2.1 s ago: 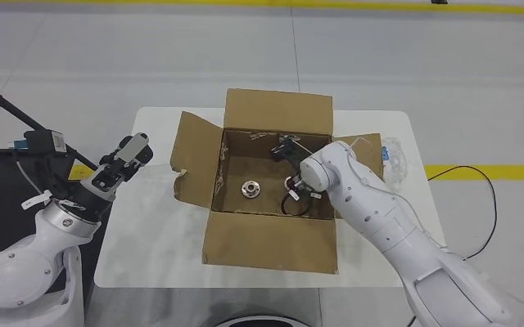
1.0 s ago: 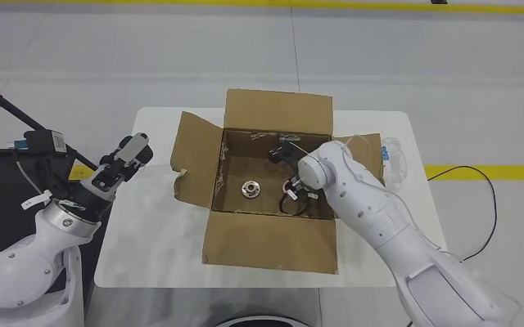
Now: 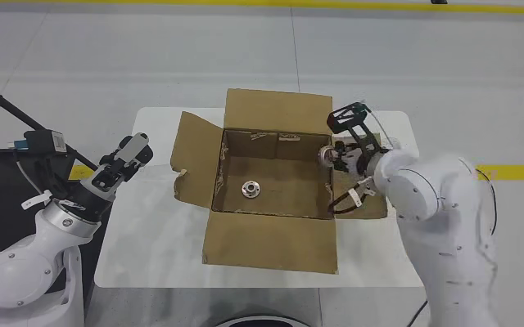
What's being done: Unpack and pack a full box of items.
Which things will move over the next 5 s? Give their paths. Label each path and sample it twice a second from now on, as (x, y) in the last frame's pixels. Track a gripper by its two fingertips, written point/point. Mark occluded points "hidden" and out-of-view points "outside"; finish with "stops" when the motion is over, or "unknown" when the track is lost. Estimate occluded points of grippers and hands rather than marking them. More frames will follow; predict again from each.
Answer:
metal ring: (328, 156) (394, 175) (406, 191) (405, 199) (402, 202) (401, 202) (401, 202) hidden hidden hidden (401, 202)
robot's left gripper: (141, 143)/(142, 137) (141, 143)/(142, 137) (141, 143)/(142, 137) (141, 143)/(142, 137) (141, 143)/(142, 137) (141, 143)/(142, 137) (141, 143)/(142, 137) (134, 144)/(133, 134) (129, 143)/(127, 132) stops
robot's right gripper: (332, 151)/(332, 151) (410, 170)/(411, 170) (412, 192)/(412, 192) (411, 200)/(411, 200) (405, 201)/(411, 202) (404, 195)/(422, 198) (395, 150)/(445, 149) (306, 144)/(356, 114) (252, 183)/(276, 147) (243, 191)/(257, 169) (243, 194)/(257, 174)

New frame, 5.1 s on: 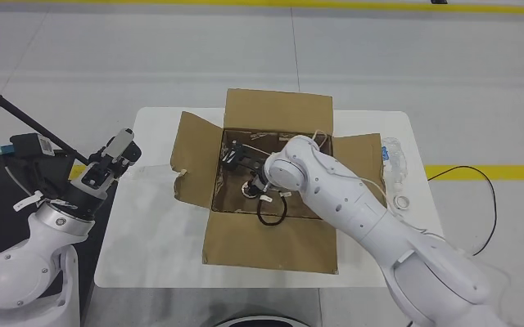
metal flange: (251, 189) (251, 189) (253, 186) (255, 179) (260, 175) (322, 161) (384, 157) (411, 171) (411, 178) (408, 183) (406, 186)
robot's right gripper: (243, 194)/(257, 175) (244, 196)/(257, 179) (248, 189)/(255, 181) (251, 180)/(256, 174) (254, 179)/(259, 172) (300, 158)/(307, 152) (393, 156)/(403, 155) (413, 169)/(421, 171) (408, 175)/(416, 178) (405, 180)/(413, 183) (400, 181)/(415, 187)

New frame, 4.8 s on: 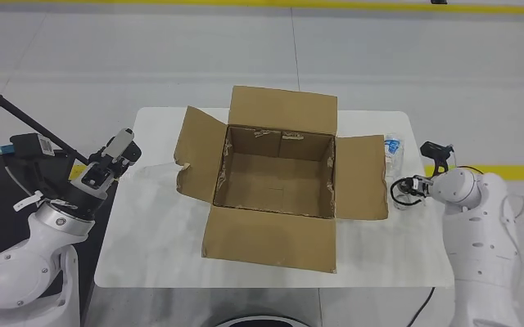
cardboard box: (277, 173) (277, 173) (277, 173) (277, 173) (264, 173) stops
robot's left gripper: (129, 143)/(127, 132) (129, 143)/(127, 132) (125, 143)/(123, 133) (112, 141)/(105, 130) stops
robot's right gripper: (404, 182)/(411, 185) (400, 172)/(437, 185) (406, 147)/(443, 155) (357, 171)/(385, 163) (338, 164)/(368, 155) (362, 157)/(404, 150) (362, 157)/(404, 150) (387, 147)/(430, 149) (400, 167)/(447, 167) (399, 168)/(446, 169) (400, 181)/(436, 177)

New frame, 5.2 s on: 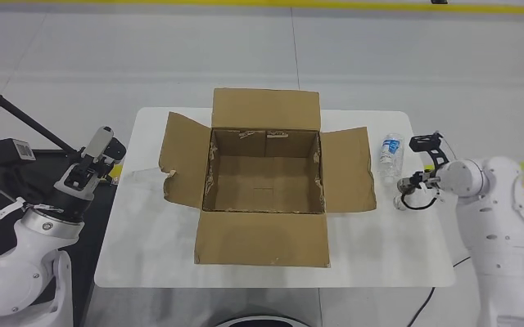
metal flange: (405, 186) (405, 186) (405, 186) (405, 186) (405, 186) (408, 181) (412, 163) (391, 146) (327, 151) (282, 162) (271, 171)
robot's left gripper: (112, 141)/(105, 130) (112, 141)/(105, 130) (112, 141)/(105, 130) (112, 141)/(105, 130) (112, 141)/(105, 130) (112, 141)/(105, 130) (112, 141)/(105, 130) (101, 141)/(89, 127) (88, 150)/(73, 132) stops
robot's right gripper: (401, 180)/(430, 177) (400, 181)/(427, 178) (399, 183)/(421, 180) (399, 184)/(417, 181) (400, 184)/(415, 181) (403, 183)/(411, 182) (417, 157)/(426, 156) (390, 143)/(399, 139) (322, 151)/(331, 144) (269, 164)/(276, 157) (265, 172)/(271, 166)

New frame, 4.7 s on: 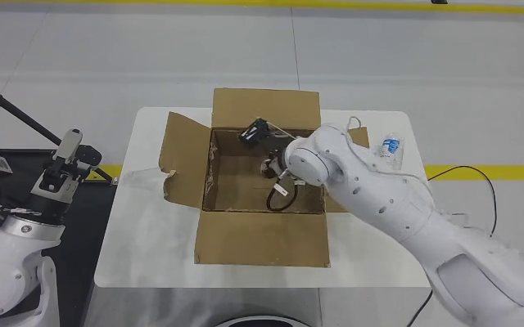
robot's right gripper: (264, 168)/(271, 162) (266, 173)/(272, 167) (264, 175)/(272, 167) (258, 182)/(279, 163) (253, 180)/(278, 156) (348, 149)/(396, 125) (406, 174)/(440, 168) (405, 199)/(426, 195) (399, 200)/(415, 197) (399, 200)/(414, 198) (405, 198)/(407, 197)

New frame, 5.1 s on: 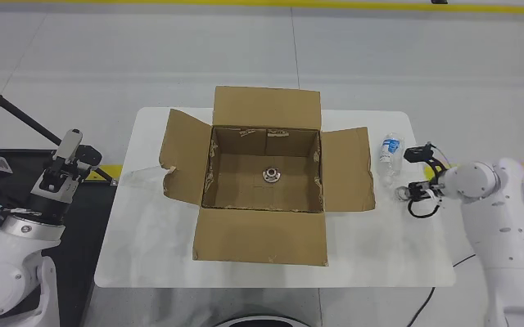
metal ring: (403, 194) (383, 161) (325, 161) (288, 174) (286, 182) stops
robot's right gripper: (406, 192)/(407, 192) (396, 145)/(397, 145) (321, 152)/(322, 152) (286, 170)/(287, 169) (288, 178)/(289, 177) (284, 181)/(293, 170) (290, 165)/(306, 146) (381, 117)/(409, 108) (388, 132)/(435, 125) (381, 146)/(422, 143) (378, 152)/(413, 153)

